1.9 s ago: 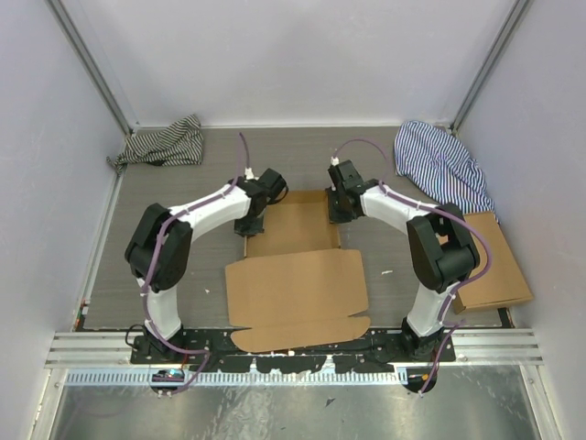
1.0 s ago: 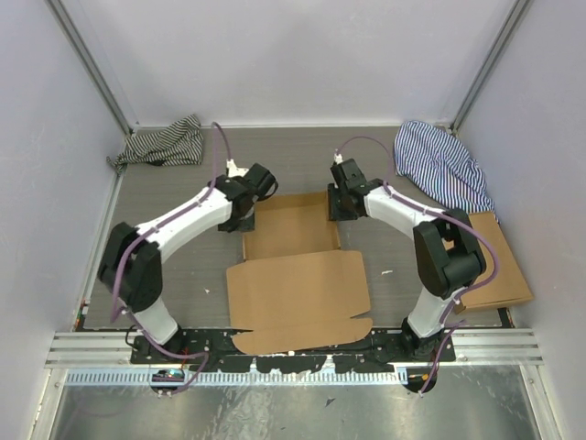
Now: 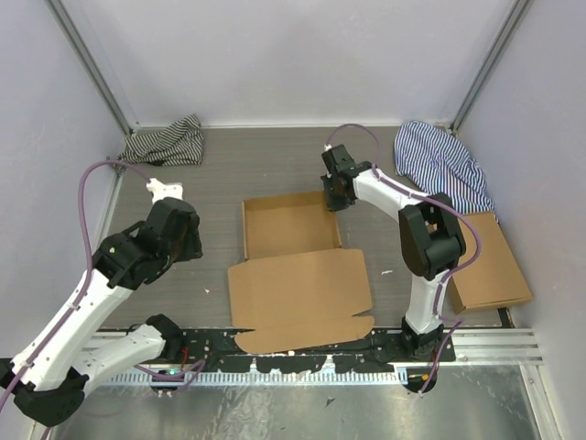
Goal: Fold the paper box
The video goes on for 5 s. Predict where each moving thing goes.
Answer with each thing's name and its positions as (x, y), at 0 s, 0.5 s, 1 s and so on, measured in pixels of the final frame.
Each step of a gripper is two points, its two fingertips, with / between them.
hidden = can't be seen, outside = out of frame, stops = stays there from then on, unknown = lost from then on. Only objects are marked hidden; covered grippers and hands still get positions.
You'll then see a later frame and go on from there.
brown cardboard box with lid: (298, 276) (270, 261) (262, 261) (261, 258) (261, 248) (254, 227) (243, 244) (235, 256) (235, 256) (233, 254) (263, 235)
robot's left gripper: (183, 244)/(199, 243) (176, 258)/(191, 255) (174, 258)/(188, 255) (175, 257)/(188, 254) (176, 257)/(189, 254) (177, 257)/(190, 254) (179, 256)/(192, 253) (193, 233)/(207, 230) (208, 232)/(221, 229) (210, 235)/(223, 231) (219, 234)/(233, 231)
robot's right gripper: (332, 210)/(332, 210) (339, 225)/(340, 225) (311, 219)/(342, 229) (304, 202)/(329, 193) (304, 202)/(316, 197) (322, 219)/(322, 219) (295, 258)/(306, 266) (287, 191)/(311, 186) (284, 222)/(300, 209) (280, 227)/(288, 220) (310, 234)/(311, 233)

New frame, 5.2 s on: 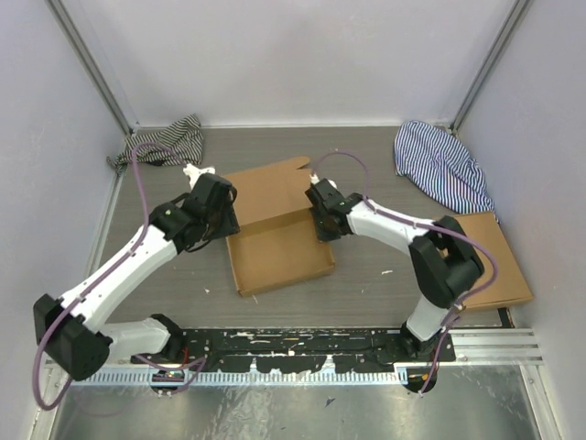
brown cardboard box with lid: (277, 226) (296, 215) (300, 219) (300, 219) (305, 221) (304, 220) (302, 220) (297, 221) (296, 227) (296, 234) (303, 230)
robot's left gripper: (222, 229)/(237, 225) (218, 213)/(235, 205) (231, 192)/(246, 183) (246, 189)/(256, 181) (257, 180)/(257, 180) (251, 184)/(251, 184) (247, 188)/(247, 188) (247, 189)/(247, 189) (242, 201)/(242, 201) (235, 206)/(240, 205) (221, 201)/(236, 198)
robot's right gripper: (323, 239)/(324, 239) (326, 243)/(356, 245) (354, 191)/(382, 204) (349, 205)/(376, 216) (351, 207)/(377, 219) (355, 201)/(377, 213) (348, 197)/(360, 203) (336, 192)/(343, 193) (338, 202)/(346, 202) (340, 203)/(340, 203) (353, 199)/(353, 199)

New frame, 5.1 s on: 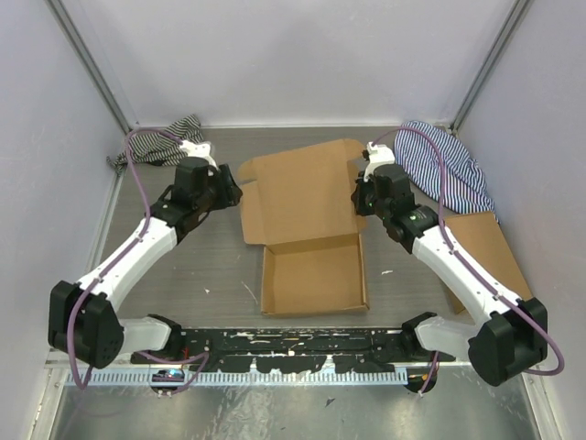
brown cardboard box with lid: (306, 227) (305, 228) (304, 229) (304, 230) (301, 232) (297, 235) (296, 236) (294, 230) (292, 220) (292, 226) (292, 239)
robot's left gripper: (225, 194)/(241, 191) (234, 196)/(249, 194) (238, 192)/(251, 191) (243, 191)/(247, 191) (248, 185)/(248, 185) (248, 183)/(248, 183) (243, 187)/(243, 187) (241, 185)/(241, 185) (241, 176)/(241, 176) (241, 194)/(241, 194) (242, 212)/(242, 212)
robot's right gripper: (354, 196)/(354, 196) (352, 199)/(353, 199) (352, 199)/(352, 199) (351, 200)/(352, 200) (348, 200)/(352, 200) (348, 193)/(358, 192) (348, 192)/(354, 191) (348, 190)/(348, 190) (349, 174)/(349, 174) (348, 194)/(348, 194) (348, 207)/(349, 207)

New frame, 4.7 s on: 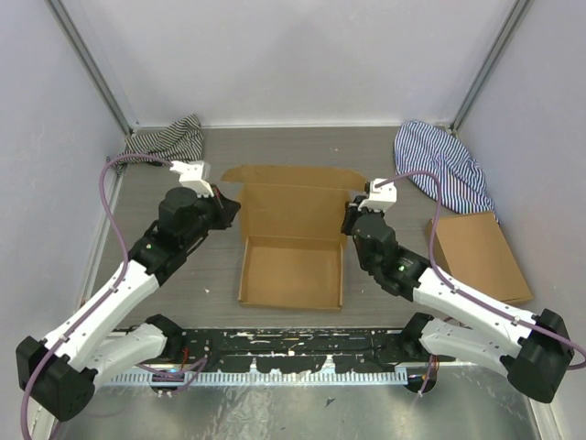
brown cardboard box with lid: (293, 235) (292, 243) (289, 254) (285, 262) (285, 257) (285, 253) (285, 251) (287, 245) stops
robot's left gripper: (239, 204)/(239, 204) (244, 213)/(244, 213) (237, 232)/(237, 232) (232, 249)/(232, 249) (224, 257)/(229, 257) (201, 242)/(213, 241) (211, 205)/(235, 209) (219, 193)/(243, 203) (224, 180)/(252, 193) (265, 164)/(287, 192) (281, 160)/(298, 192)
robot's right gripper: (348, 203)/(348, 203) (349, 210)/(349, 210) (346, 224)/(347, 224) (328, 248)/(328, 248) (332, 250)/(332, 250) (340, 244)/(341, 244) (343, 242)/(343, 242) (322, 245)/(355, 248) (313, 257)/(349, 253) (364, 197)/(370, 195) (338, 133)/(370, 138)

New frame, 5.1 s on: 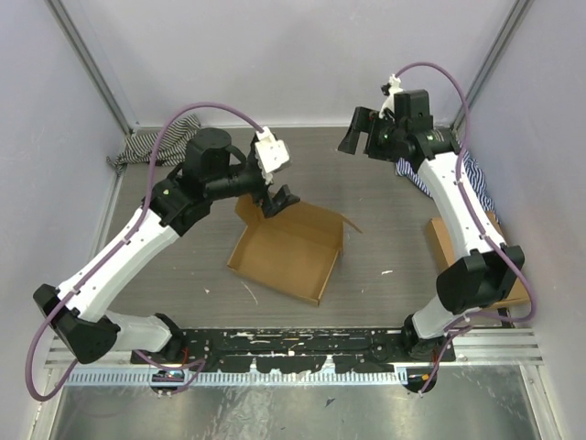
brown cardboard box with lid: (287, 247) (288, 246) (289, 243) (292, 233) (293, 230) (292, 228) (290, 228) (290, 229) (290, 236) (291, 240) (291, 242)
robot's left gripper: (287, 164)/(300, 198) (293, 185)/(301, 213) (295, 200)/(295, 200) (293, 195)/(293, 195) (296, 189)/(296, 189) (294, 184)/(294, 184) (292, 183)/(292, 183) (292, 184)/(292, 184) (299, 216)/(299, 216) (280, 234)/(291, 245) (275, 246)/(280, 249)
robot's right gripper: (341, 147)/(370, 153) (349, 179)/(375, 186) (351, 211)/(372, 217) (350, 215)/(371, 219) (352, 197)/(358, 197) (339, 194)/(345, 194) (331, 191)/(337, 191) (329, 193)/(337, 193) (366, 203)/(377, 204) (361, 202)/(373, 202) (322, 222)/(331, 220)

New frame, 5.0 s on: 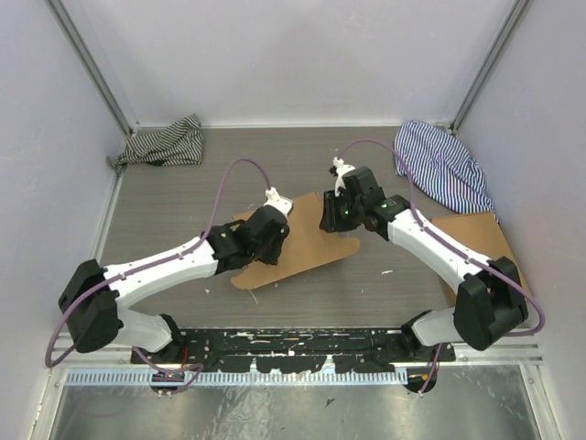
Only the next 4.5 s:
brown cardboard box with lid: (291, 242) (290, 238) (288, 228) (288, 228) (289, 226) (289, 215) (290, 206) stops
robot's left gripper: (274, 249)/(279, 251) (269, 250)/(276, 252) (255, 209)/(265, 210) (231, 233)/(252, 233) (239, 231)/(260, 231) (247, 206)/(267, 206) (243, 194)/(265, 193) (227, 218)/(250, 217) (233, 218)/(255, 218) (237, 225)/(259, 226)
robot's right gripper: (322, 226)/(331, 224) (322, 236)/(331, 235) (317, 228)/(331, 229) (323, 218)/(351, 220) (317, 218)/(343, 220) (310, 207)/(334, 208) (312, 194)/(339, 196) (326, 213)/(355, 214) (326, 230)/(354, 231) (323, 233)/(351, 233)

